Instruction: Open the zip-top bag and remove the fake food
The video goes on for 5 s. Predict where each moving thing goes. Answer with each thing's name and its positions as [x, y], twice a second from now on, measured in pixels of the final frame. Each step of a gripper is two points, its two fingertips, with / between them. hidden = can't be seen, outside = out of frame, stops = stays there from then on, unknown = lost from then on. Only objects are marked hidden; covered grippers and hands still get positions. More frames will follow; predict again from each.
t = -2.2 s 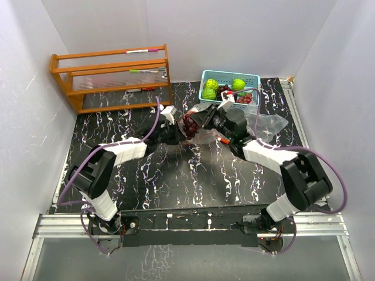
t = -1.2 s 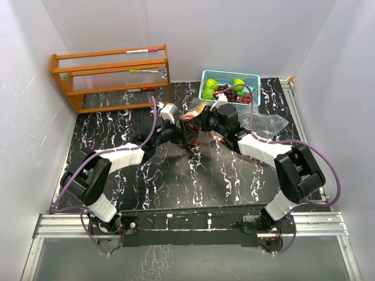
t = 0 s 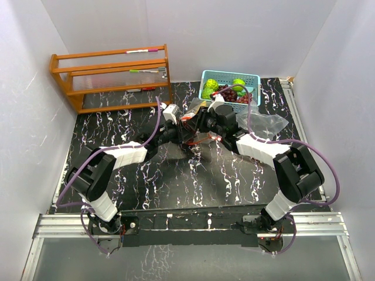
clear zip-top bag with red zipper: [198, 122] [198, 122] [196, 119] [197, 121] [200, 126] [203, 131] stops
dark red grape bunch: [190, 128] [189, 130] [191, 113] [195, 97] [199, 82] [201, 74] [207, 74] [216, 73] [222, 86] stops
yellow banana: [198, 111] [200, 110] [198, 112] [195, 117] [192, 126] [194, 131] [194, 131] [195, 131] [195, 132] [199, 133] [202, 134]
robot's left gripper: [192, 134]/[193, 134] [190, 133]/[192, 134] [196, 104]/[198, 104] [196, 104]/[197, 104] [201, 80]/[202, 81] [207, 70]/[208, 70] [209, 67]/[210, 67] [222, 64]/[223, 65] [214, 73]/[221, 71] [211, 78]/[219, 77] [200, 81]/[203, 82]
robot's right gripper: [187, 122]/[191, 122] [190, 120]/[202, 120] [204, 106]/[218, 107] [201, 121]/[209, 121] [206, 135]/[209, 136] [210, 143]/[213, 144] [210, 145]/[213, 145] [210, 145]/[213, 145] [210, 145]/[213, 145] [212, 130]/[220, 130] [206, 131]/[213, 130]

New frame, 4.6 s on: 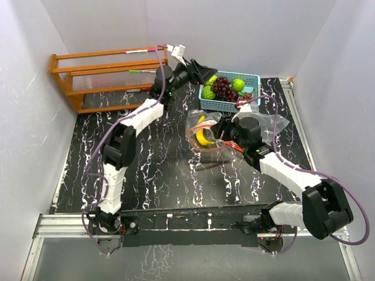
clear zip-top bag with red zipper: [205, 131] [206, 132] [208, 132] [209, 132] [211, 132] [212, 131] [215, 123] [215, 116] [208, 120] [203, 125] [205, 128]
yellow banana: [202, 133] [203, 134] [204, 135] [204, 135] [205, 136] hidden hidden [211, 112] [201, 117] [197, 126] [199, 129]
robot's left gripper: [207, 68]/[216, 70] [199, 95]/[201, 95] [197, 113]/[198, 113] [203, 121]/[203, 121] [201, 128]/[202, 128] [202, 129]/[202, 129] [203, 128]/[203, 128] [198, 131]/[202, 130] [182, 116]/[186, 109] [179, 103]/[184, 98] [171, 108]/[175, 100]
robot's right gripper: [212, 127]/[221, 126] [208, 132]/[213, 131] [209, 128]/[219, 126] [206, 139]/[208, 138] [205, 140]/[209, 139] [204, 141]/[211, 140] [206, 129]/[212, 128] [207, 131]/[213, 130] [200, 134]/[204, 130] [198, 145]/[202, 140] [201, 145]/[205, 141]

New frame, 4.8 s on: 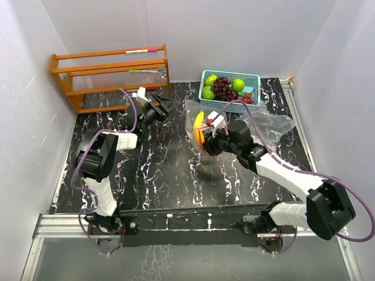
clear zip-top bag with red zipper: [203, 126] [208, 132] [207, 133] [208, 134] [201, 128] [190, 123] [181, 127] [182, 136] [183, 138] stops
yellow banana: [199, 128] [200, 129] [198, 131] [197, 133] [197, 131] [198, 126] [209, 106] [238, 75] [256, 80] [248, 88] [242, 93]
robot's left gripper: [174, 108]/[179, 101] [171, 110]/[176, 101] [185, 111]/[190, 102] [199, 121]/[204, 114] [197, 111]/[197, 111] [181, 107]/[181, 106] [165, 117]/[165, 116] [164, 129]/[164, 129] [166, 127]/[166, 127] [165, 130]/[165, 129] [160, 129]/[168, 121]
robot's right gripper: [200, 145]/[204, 141] [201, 145]/[205, 141] [199, 147]/[203, 143] [198, 147]/[202, 143] [199, 149]/[203, 145] [199, 144]/[203, 140] [203, 127]/[208, 123] [224, 87]/[230, 87] [243, 81]/[249, 83] [236, 89]/[241, 90] [234, 91]/[244, 93]

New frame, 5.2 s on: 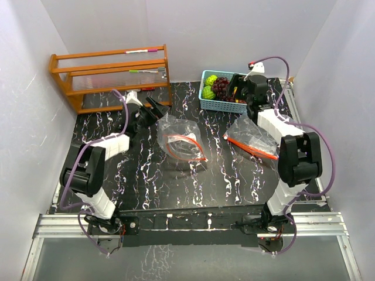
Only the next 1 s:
robot's left gripper: [156, 116]/[168, 107] [141, 107]/[156, 99] [139, 122]/[155, 114]
robot's right gripper: [227, 86]/[240, 88] [214, 102]/[231, 102] [214, 104]/[232, 102]

